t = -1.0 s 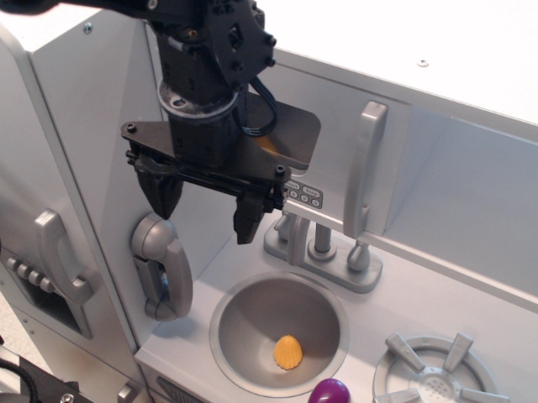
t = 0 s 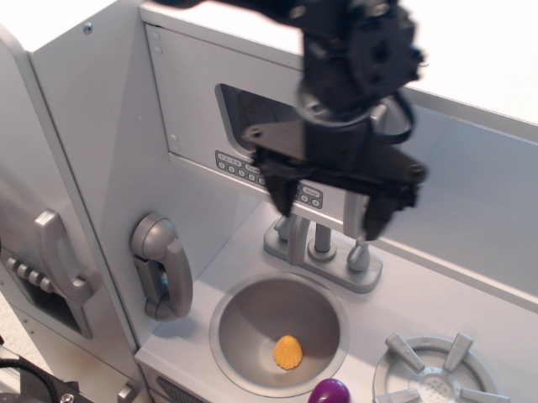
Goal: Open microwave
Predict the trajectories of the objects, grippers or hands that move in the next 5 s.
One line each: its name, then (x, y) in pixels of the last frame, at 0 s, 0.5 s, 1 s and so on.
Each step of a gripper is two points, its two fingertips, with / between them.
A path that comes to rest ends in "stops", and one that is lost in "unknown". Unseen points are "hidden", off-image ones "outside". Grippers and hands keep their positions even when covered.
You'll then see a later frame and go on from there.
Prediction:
white microwave door with gray handle: (276, 130) (276, 130) (276, 130) (275, 131) (274, 133) (255, 156) (245, 165) (245, 165) (245, 165) (243, 166) (211, 184)
black robot gripper: (285, 214)/(370, 239) (330, 185)/(413, 207) (340, 167)/(420, 187) (345, 171)/(393, 183) (343, 174)/(372, 182) (279, 212)/(316, 226) (201, 228)/(273, 256) (341, 284)/(443, 327) (423, 259)/(521, 298) (344, 201)/(425, 229) (268, 204)/(345, 233)

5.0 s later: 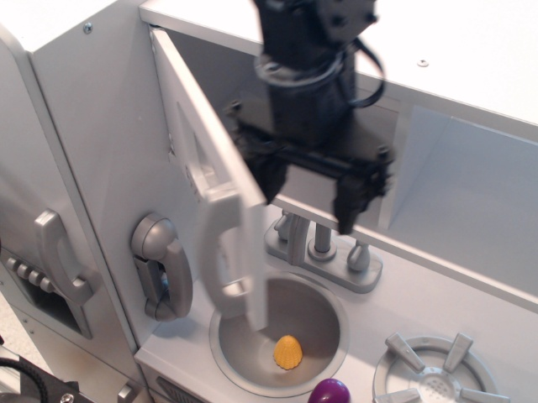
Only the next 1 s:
white microwave door with gray handle: (211, 184) (153, 202) (132, 207)
black robot gripper: (268, 204)/(345, 233) (176, 205)/(249, 238) (143, 164)/(221, 189)

